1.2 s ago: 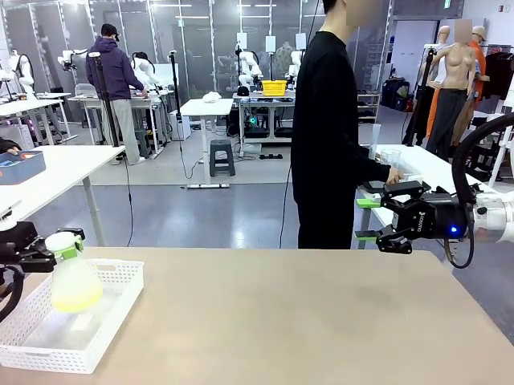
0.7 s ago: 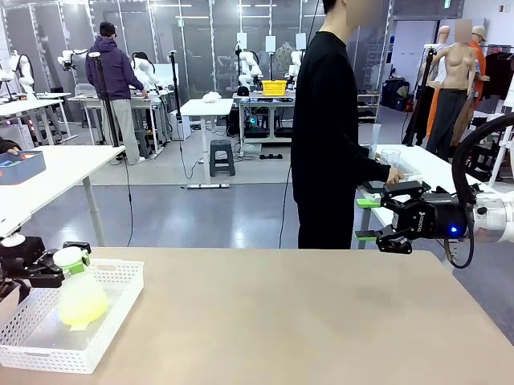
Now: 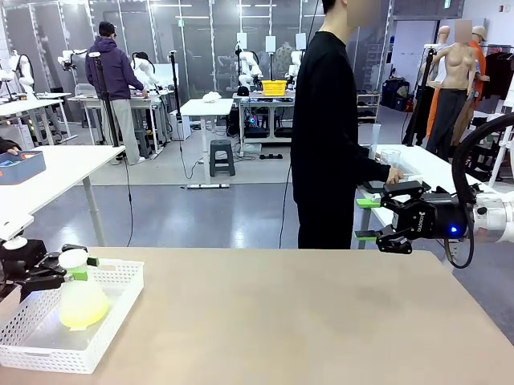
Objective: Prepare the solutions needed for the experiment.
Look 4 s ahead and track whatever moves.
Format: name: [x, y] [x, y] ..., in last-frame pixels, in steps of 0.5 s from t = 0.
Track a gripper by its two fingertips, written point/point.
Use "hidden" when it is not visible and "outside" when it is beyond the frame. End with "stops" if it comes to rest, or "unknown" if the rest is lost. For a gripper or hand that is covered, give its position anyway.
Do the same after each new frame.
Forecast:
robot's left gripper: [86, 277]/[99, 262] [75, 282]/[93, 259] [69, 282]/[89, 257] [69, 282]/[89, 257] [69, 282]/[89, 257] [69, 282]/[89, 258] [38, 279]/[58, 256] outside/[23, 255] outside/[17, 265]

